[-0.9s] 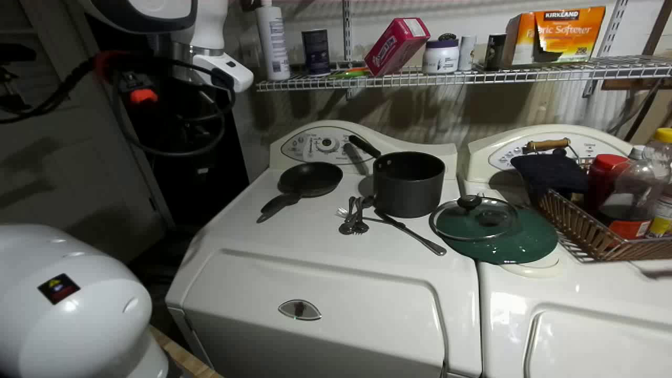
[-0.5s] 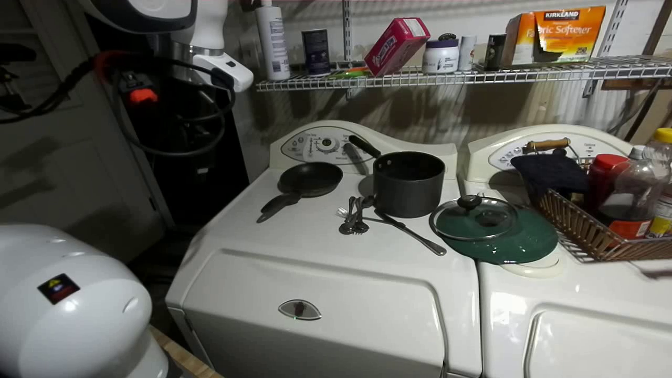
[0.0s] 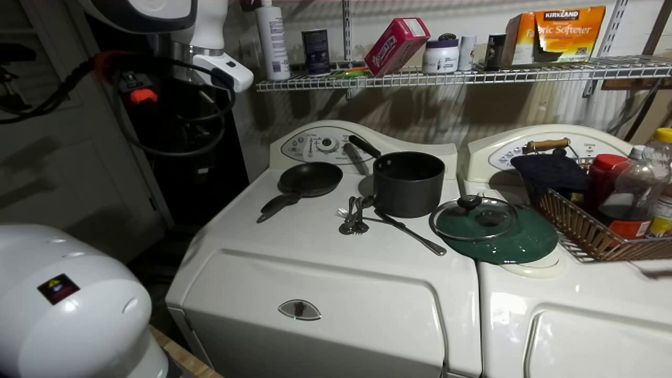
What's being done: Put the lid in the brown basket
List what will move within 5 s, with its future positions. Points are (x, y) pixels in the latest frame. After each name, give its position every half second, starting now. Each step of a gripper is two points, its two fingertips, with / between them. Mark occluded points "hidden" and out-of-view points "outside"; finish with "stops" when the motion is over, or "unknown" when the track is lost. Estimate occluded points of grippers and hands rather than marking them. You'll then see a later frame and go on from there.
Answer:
gripper: (200, 181)/(182, 157) (237, 186)/(216, 163) (336, 174)/(301, 156) (421, 147)/(386, 131) (437, 154)/(417, 130) (437, 153)/(421, 129) (443, 155)/(427, 131) (468, 186)/(459, 163) (477, 195)/(473, 176) (475, 201)/(476, 183) (471, 211)/(474, 194)

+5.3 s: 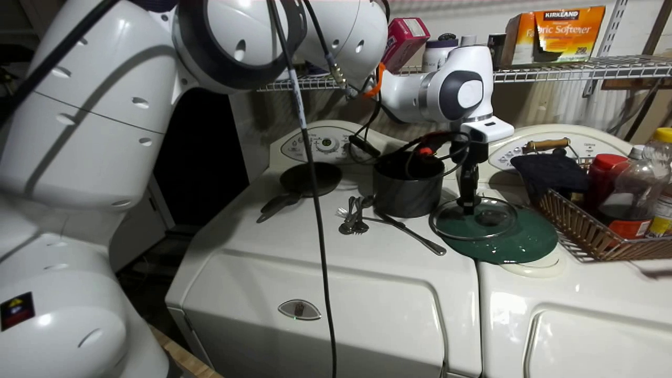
glass lid with black knob: (474, 218) (477, 210) (494, 185) (504, 173) (506, 177) (528, 164) (548, 156) (553, 161) (557, 165) (562, 167) (562, 172)
gripper: (469, 214)/(472, 200) (474, 205)/(475, 197) (496, 176)/(491, 169) (507, 165)/(497, 160) (508, 170)/(498, 165) (532, 154)/(519, 150) (559, 147)/(539, 142) (568, 152)/(545, 147) (568, 160)/(546, 155) (578, 162)/(555, 157) (580, 159)/(553, 152)

